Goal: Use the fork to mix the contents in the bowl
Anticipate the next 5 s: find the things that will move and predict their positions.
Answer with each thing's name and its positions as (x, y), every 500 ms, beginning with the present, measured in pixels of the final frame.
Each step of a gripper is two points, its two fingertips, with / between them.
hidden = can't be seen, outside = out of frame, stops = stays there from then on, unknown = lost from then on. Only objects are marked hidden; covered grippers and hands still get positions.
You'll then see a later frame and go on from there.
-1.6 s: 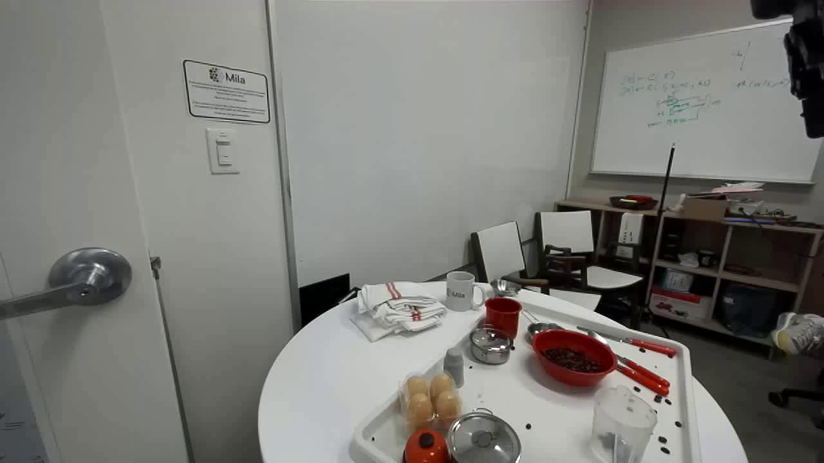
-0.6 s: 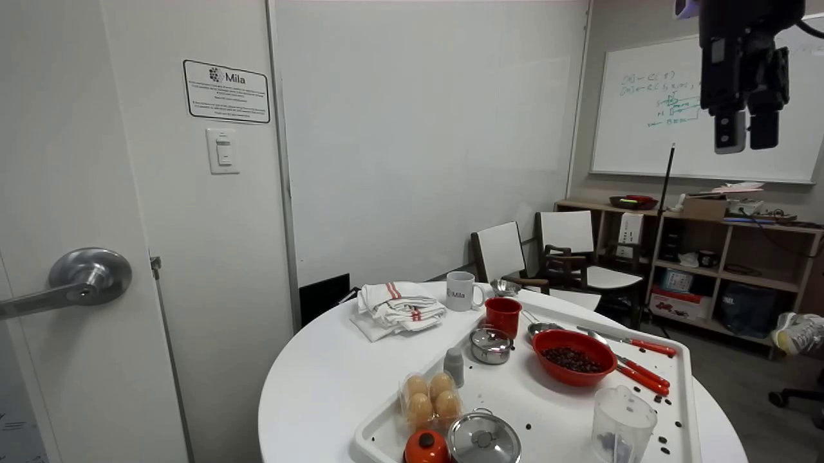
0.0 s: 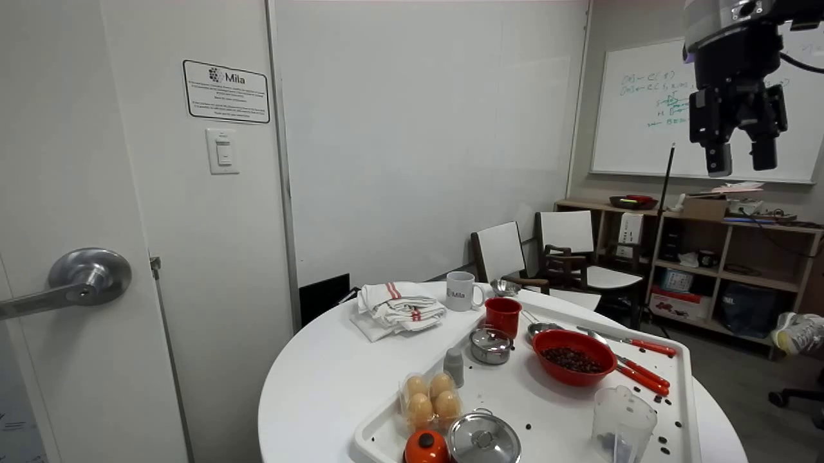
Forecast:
gripper: (760, 169)/(718, 176) (765, 182)/(721, 191) (726, 208)/(679, 219) (703, 244)/(661, 260) (700, 257)/(658, 273) (683, 262)/(658, 279) (681, 289)/(664, 308) (679, 322)/(661, 343) (679, 322)/(657, 343) (666, 326)/(639, 347) (673, 343)/(654, 366)

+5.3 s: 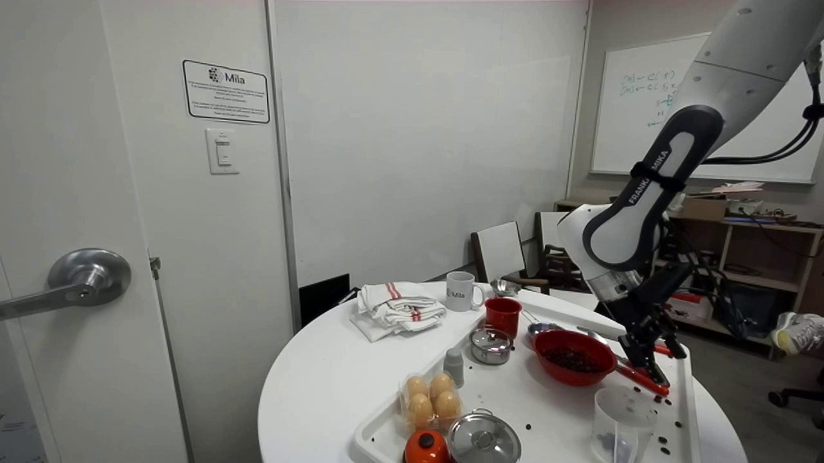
gripper: (681, 358)/(664, 383) (670, 373)/(641, 390) (667, 364)/(642, 381) (662, 368)/(634, 383) (654, 369)/(624, 382) (658, 368)/(639, 387) (654, 366)/(636, 386) (654, 365)/(636, 384) (640, 367)/(624, 388) (645, 376)/(630, 399) (650, 384)/(638, 401)

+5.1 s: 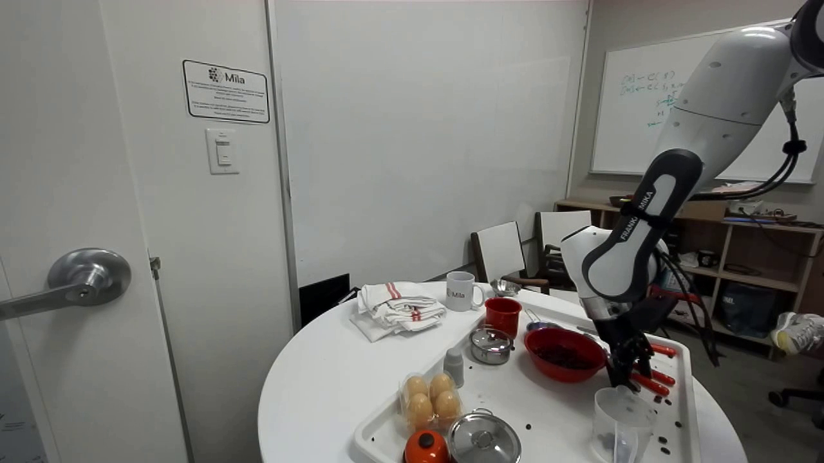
fork with red handle: (627, 372) (628, 372) (628, 372) (628, 372) (628, 372) (628, 372) (628, 372) (628, 371) (628, 362) (625, 348) (614, 331)
gripper: (650, 384)/(639, 401) (649, 374)/(634, 396) (648, 371)/(632, 393) (650, 368)/(633, 389) (658, 368)/(642, 389) (667, 370)/(656, 392) (666, 377)/(662, 390) (662, 382)/(661, 387) (663, 378)/(661, 382) (659, 361)/(657, 364) (662, 347)/(658, 350)

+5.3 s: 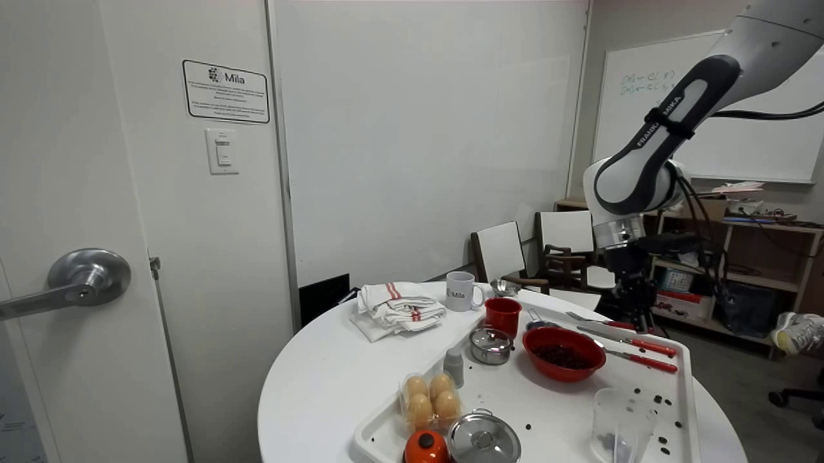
fork with red handle: (608, 322) (608, 311) (606, 311) (609, 323) (610, 330) (610, 332) (608, 334) (603, 336) (610, 336) (616, 336) (618, 337)
gripper: (650, 333)/(644, 335) (646, 313)/(640, 316) (643, 304)/(637, 307) (642, 316)/(637, 320) (640, 305)/(637, 310) (640, 297)/(639, 303) (639, 304)/(640, 311) (635, 309)/(636, 315) (646, 307)/(645, 314) stops

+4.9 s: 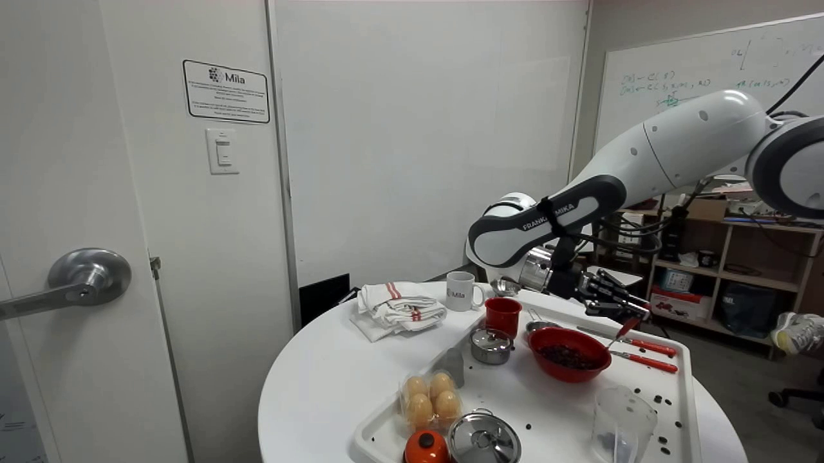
fork with red handle: (618, 337) (618, 338) (617, 340) (619, 342) (626, 348) (634, 351) (635, 351) (636, 348) (637, 342) stops
red bowl of dark beans: (569, 354) (569, 354) (569, 354) (571, 354) (577, 357) (585, 360) stops
gripper: (650, 308)/(650, 315) (650, 309)/(650, 315) (648, 311)/(648, 317) (647, 311)/(647, 318) (657, 320)/(657, 326) (664, 324)/(663, 330) (663, 326)/(663, 333) (662, 316)/(662, 322) (666, 309)/(665, 315) (675, 301)/(675, 307) (674, 305)/(674, 311)

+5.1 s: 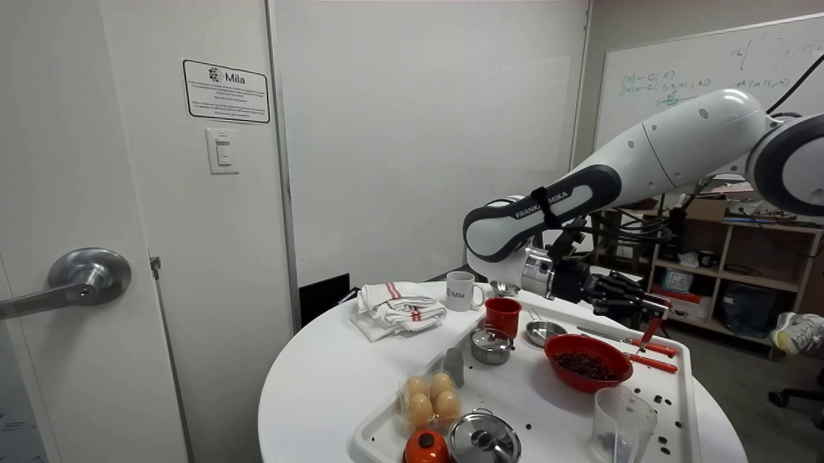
fork with red handle: (642, 345) (606, 351) (588, 349) (598, 355) (611, 364) (614, 375) (616, 369) (625, 360) (636, 366) (639, 367) (634, 363)
red bowl of dark beans: (588, 363) (588, 363) (578, 359) (583, 363) (590, 370) (597, 382) stops
gripper: (672, 307)/(671, 313) (641, 328)/(637, 333) (621, 336)/(616, 341) (634, 337)/(629, 341) (655, 346)/(650, 351) (655, 354)/(652, 361) (654, 346)/(650, 352) (662, 333)/(658, 338) (672, 337)/(669, 343) (675, 343)/(674, 350) (670, 338)/(669, 345)

